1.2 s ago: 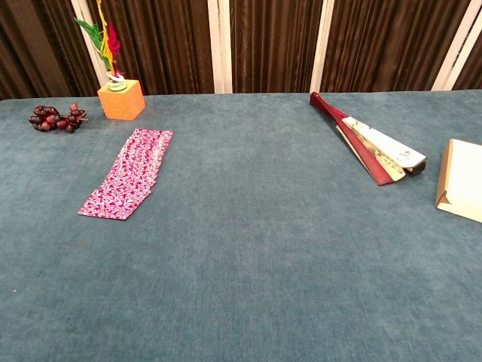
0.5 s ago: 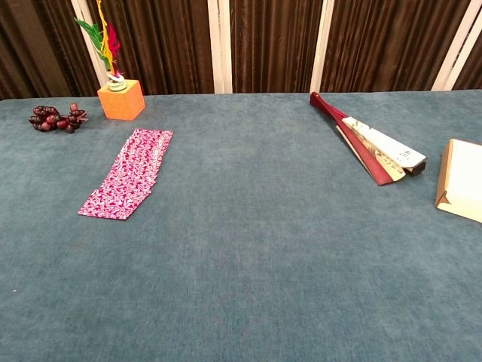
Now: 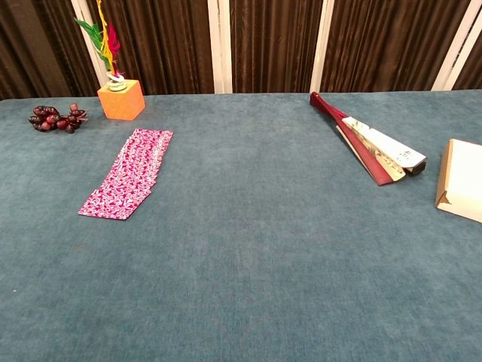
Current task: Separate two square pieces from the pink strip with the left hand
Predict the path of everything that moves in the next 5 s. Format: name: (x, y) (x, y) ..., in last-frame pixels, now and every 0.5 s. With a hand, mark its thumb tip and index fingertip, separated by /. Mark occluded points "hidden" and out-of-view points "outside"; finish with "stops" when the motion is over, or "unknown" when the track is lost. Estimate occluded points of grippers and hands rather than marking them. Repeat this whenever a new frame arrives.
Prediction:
pink patterned card: (110, 204) (110, 204) (110, 204) (110, 204) (110, 204) (109, 206) (105, 209) (96, 222) (83, 242) (77, 250) (77, 250)
left robot hand: outside outside outside (25, 199)/(61, 172) (65, 211)/(104, 193) (69, 221)/(106, 204) (65, 229)/(103, 211) (50, 246)/(93, 224) (29, 267)/(80, 244) (28, 228)/(81, 203) (55, 200)/(99, 179)

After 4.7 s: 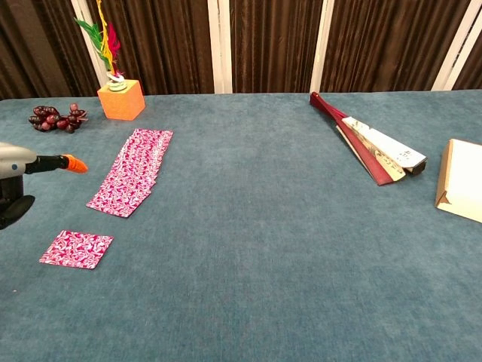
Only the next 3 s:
pink patterned card: (116, 200) (116, 200) (116, 200) (112, 199) (81, 197) (45, 198) (33, 201)
left robot hand: (34, 197)/(87, 170) (69, 201)/(107, 184) (88, 215)/(123, 200) (81, 222)/(118, 201) (48, 225)/(88, 199) (9, 230)/(53, 202) (0, 226)/(41, 199)

